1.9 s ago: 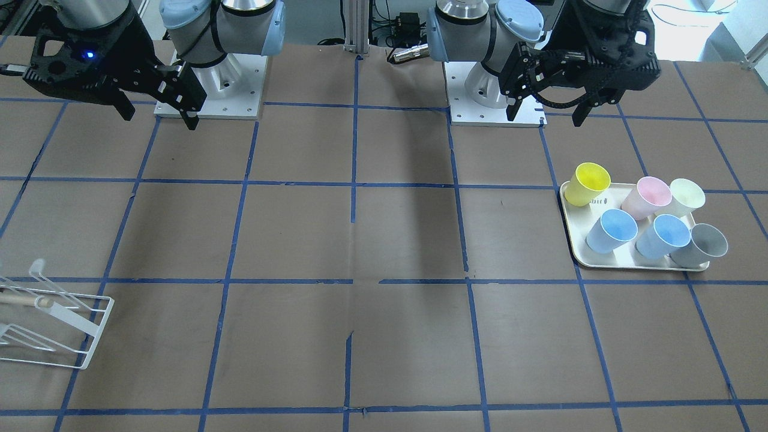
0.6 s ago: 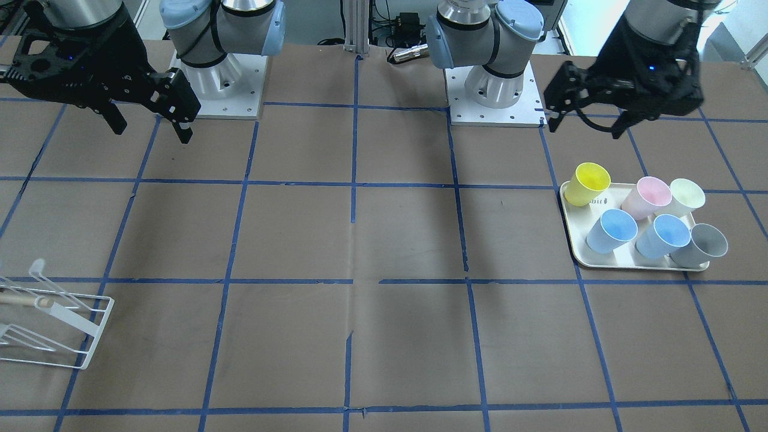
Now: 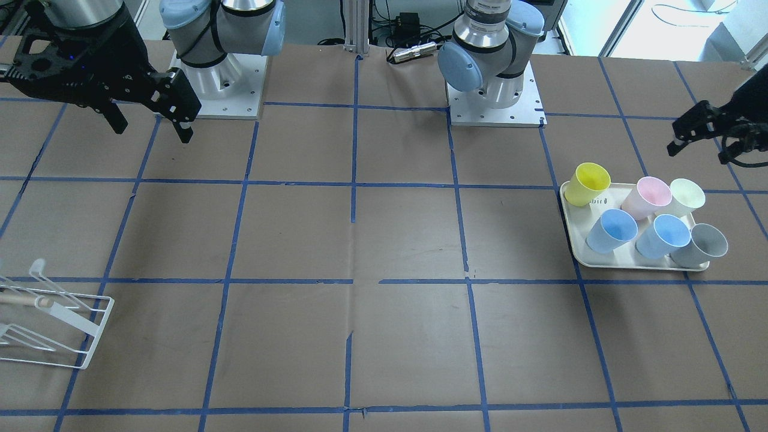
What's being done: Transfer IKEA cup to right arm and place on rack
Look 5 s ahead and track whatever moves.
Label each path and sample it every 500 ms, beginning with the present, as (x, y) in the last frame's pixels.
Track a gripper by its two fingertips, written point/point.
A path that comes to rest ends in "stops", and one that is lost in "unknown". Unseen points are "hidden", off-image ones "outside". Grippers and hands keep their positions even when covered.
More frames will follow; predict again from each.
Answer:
white plastic cup: (682, 198) (682, 198) (682, 198) (682, 198) (682, 198) (682, 198) (681, 197) (681, 192) (694, 185) (655, 180) (613, 176)
robot's left gripper: (717, 161)/(670, 154) (759, 191)/(716, 182) (742, 205)/(705, 195) (722, 210)/(688, 200) (708, 207)/(676, 196) (705, 204)/(671, 195) (698, 204)/(674, 198) (688, 201)/(687, 200) (705, 193)/(704, 192) (737, 174)/(736, 173) (674, 194)/(673, 193)
robot's right gripper: (184, 138)/(124, 129) (188, 134)/(128, 126) (189, 133)/(130, 124) (191, 131)/(132, 123) (191, 131)/(132, 123) (191, 132)/(132, 123) (192, 132)/(133, 123) (219, 139)/(168, 131) (256, 145)/(219, 132) (298, 136)/(276, 118) (327, 125)/(317, 99)

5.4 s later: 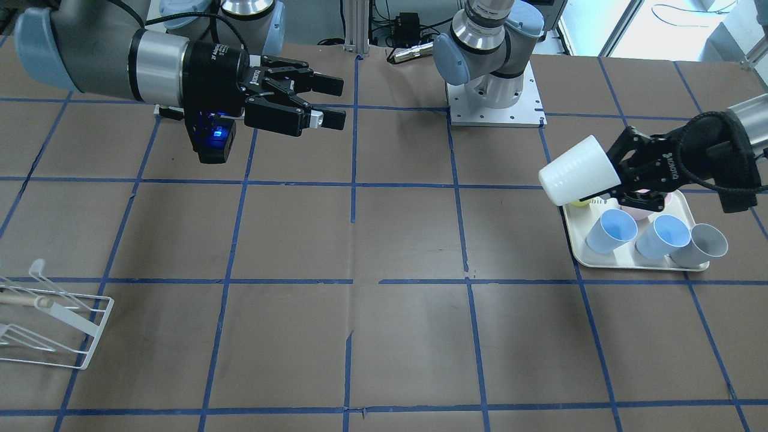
white plastic cup: (578, 172) (524, 142) (469, 113) (434, 95) (420, 88) (417, 83) (416, 80) (415, 78) (415, 75) (416, 75) (397, 83)
robot's left gripper: (579, 194)/(578, 192) (514, 158)/(514, 156) (446, 132)/(446, 130) (417, 117)/(417, 115) (407, 111)/(407, 109) (407, 107)/(407, 104) (406, 105)/(405, 103) (405, 103)/(405, 101) (405, 99)/(404, 97) (405, 104)/(404, 91) (415, 120)/(412, 71)
robot's right gripper: (343, 118)/(341, 87) (346, 113)/(350, 75) (346, 116)/(351, 73) (346, 115)/(351, 69) (346, 112)/(352, 63) (355, 107)/(359, 56) (383, 100)/(380, 47) (393, 111)/(388, 57) (399, 109)/(394, 63) (402, 102)/(398, 62) (394, 108)/(391, 67)

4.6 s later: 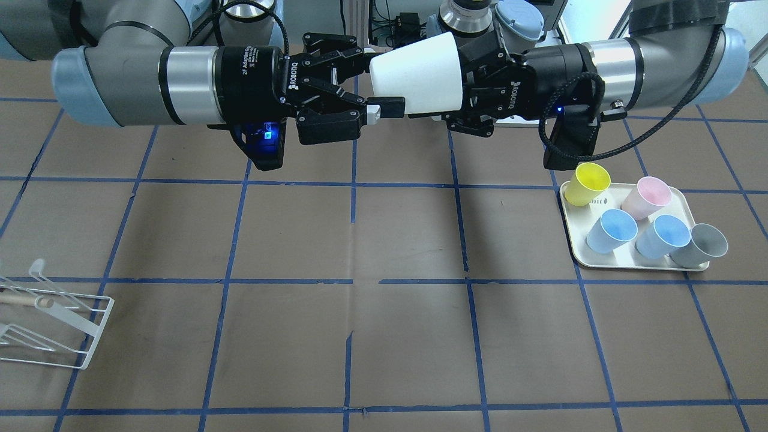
white plastic cup: (416, 76) (394, 84) (371, 93) (355, 114) (346, 148) (337, 181) (262, 203) (186, 227) (109, 256) (31, 285) (1, 308)
robot's left gripper: (406, 107)/(404, 88) (417, 121)/(414, 68) (431, 119)/(430, 62) (471, 117)/(474, 59) (505, 92)/(484, 39) (532, 106)/(485, 73) (541, 118)/(479, 107) (576, 176)/(513, 176) (552, 188)/(494, 185) (552, 176)/(494, 175) (557, 160)/(498, 158)
robot's right gripper: (402, 103)/(397, 63) (392, 109)/(389, 68) (359, 119)/(362, 75) (324, 139)/(333, 94) (311, 172)/(321, 136) (321, 185)/(316, 165) (272, 203)/(251, 188) (191, 218)/(162, 203) (95, 235)/(65, 217) (11, 279)/outside outside

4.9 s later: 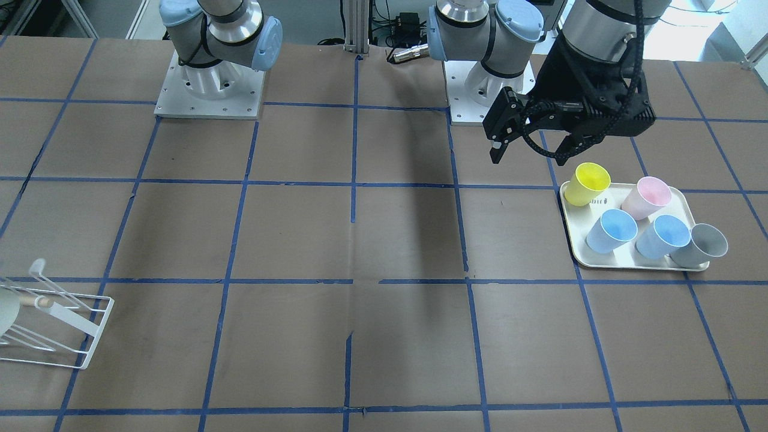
white plastic cup: (1, 308) hidden hidden hidden hidden (1, 357) (2, 355) (2, 356) (2, 357) (2, 357) (9, 351)

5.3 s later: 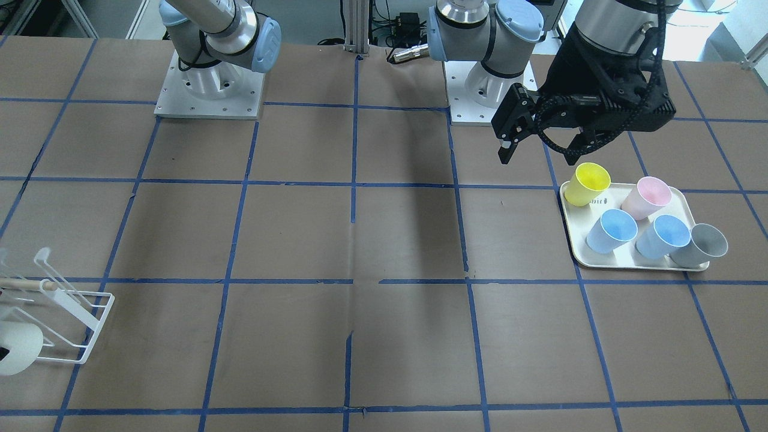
white plastic cup: (13, 348) hidden hidden hidden hidden (11, 337) (13, 336) (16, 334) (18, 333) (21, 332) (25, 332)

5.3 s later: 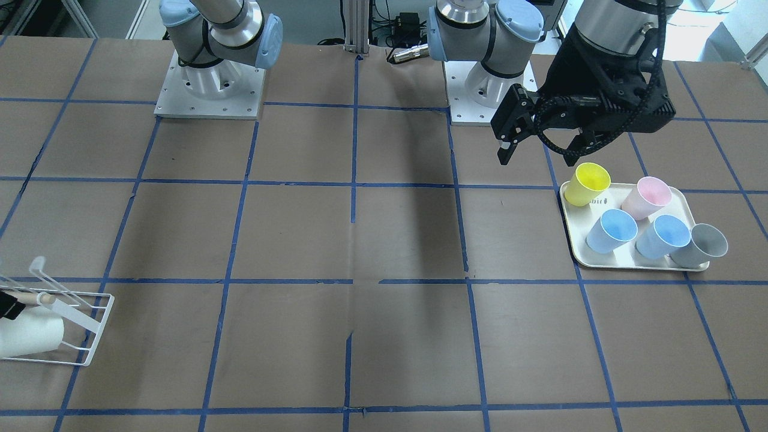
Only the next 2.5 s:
robot's right gripper: (12, 307)/outside (38, 272)/outside (91, 218)/(28, 199) (132, 153)/(69, 136) (161, 116)/(104, 100) (186, 107)/(129, 93)

